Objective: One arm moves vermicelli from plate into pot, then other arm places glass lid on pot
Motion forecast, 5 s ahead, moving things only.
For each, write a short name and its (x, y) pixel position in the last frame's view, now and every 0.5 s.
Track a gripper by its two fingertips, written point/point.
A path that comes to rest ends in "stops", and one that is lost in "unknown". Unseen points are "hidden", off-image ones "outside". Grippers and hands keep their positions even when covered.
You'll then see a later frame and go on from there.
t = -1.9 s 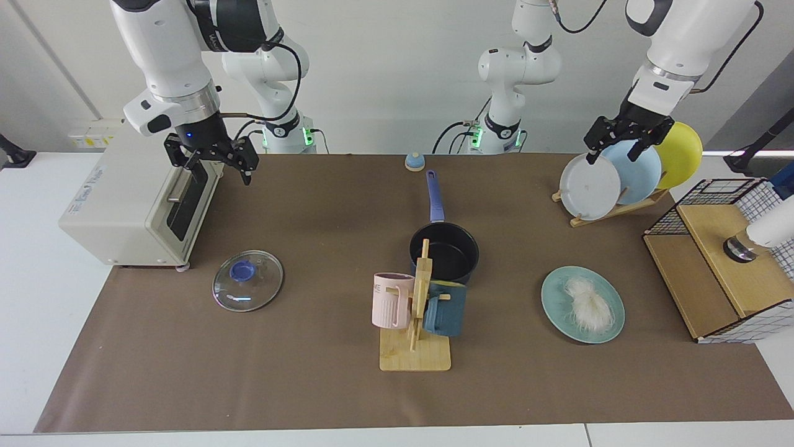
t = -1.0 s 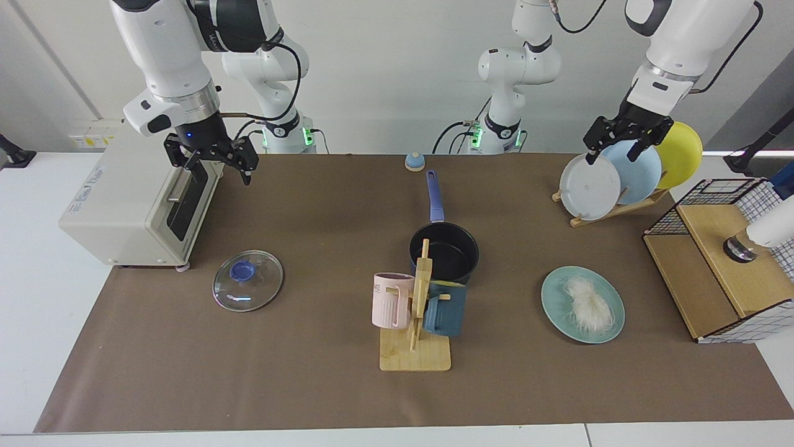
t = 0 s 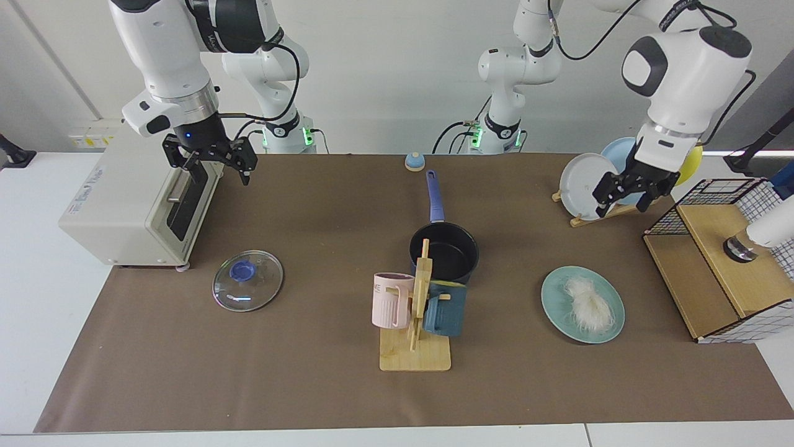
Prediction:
white vermicelli bundle: (588, 305) (588, 305) (589, 307) (590, 303) (589, 284) (531, 256) (472, 254) (451, 260) stops
glass lid with blue knob: (247, 281) (247, 281) (247, 281) (245, 279) (243, 277) (243, 277) (243, 277) (240, 281) (242, 255) (278, 230) (355, 219)
robot's left gripper: (592, 260)/(626, 253) (585, 301)/(616, 291) (577, 312)/(607, 302) (577, 308)/(592, 305) (580, 284)/(594, 281) (508, 245)/(522, 243) (452, 249)/(466, 248) (441, 258)/(453, 257) (456, 257)/(484, 252) (518, 226)/(553, 218) (570, 185)/(607, 181)
robot's right gripper: (196, 200)/(242, 203) (206, 269)/(249, 270) (231, 294)/(268, 294) (230, 279)/(266, 279) (223, 277)/(260, 276) (218, 274)/(255, 273) (222, 269)/(257, 268) (225, 273)/(250, 273) (228, 253)/(257, 251) (245, 214)/(277, 215) (351, 203)/(379, 207)

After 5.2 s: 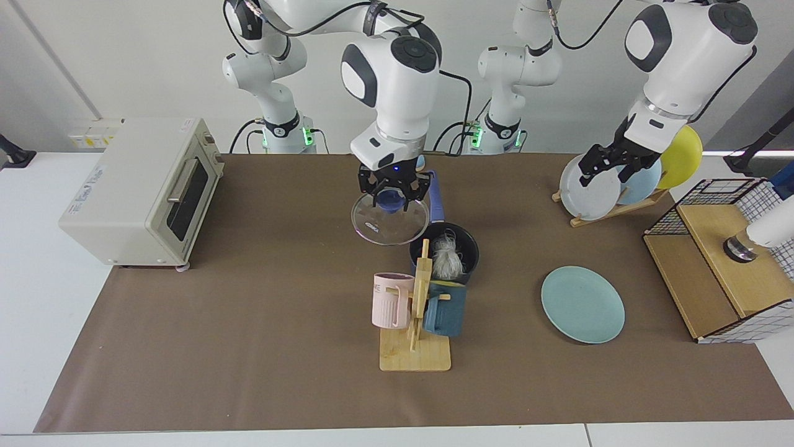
glass lid with blue knob: (391, 216) (436, 226) (439, 241) (440, 246) stops
robot's right gripper: (378, 205)/(405, 209) (427, 214)/(451, 218) (427, 230)/(451, 234) (429, 235)/(453, 238) (429, 235)/(453, 239) (429, 236)/(453, 239) (433, 242)/(457, 243) (433, 243)/(458, 244) (433, 243)/(457, 243) (427, 237)/(463, 238) (403, 186)/(446, 188)

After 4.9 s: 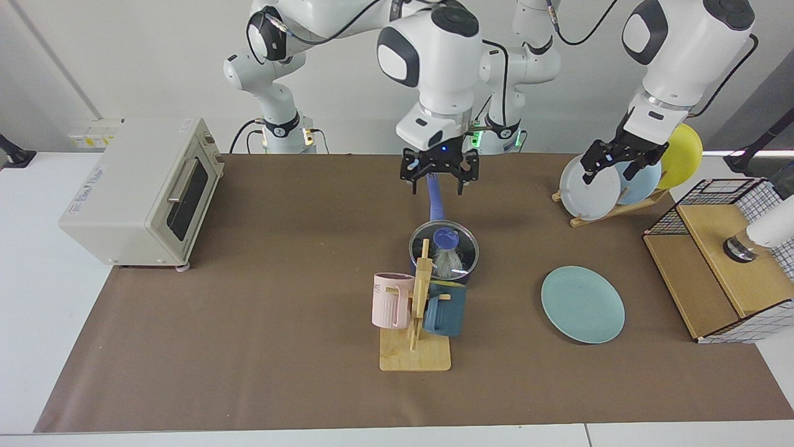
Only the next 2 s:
robot's right gripper: (417, 194)/(458, 195) (298, 167)/(343, 174) (205, 173)/(248, 180) (213, 186)/(251, 192) (203, 189)/(242, 196)

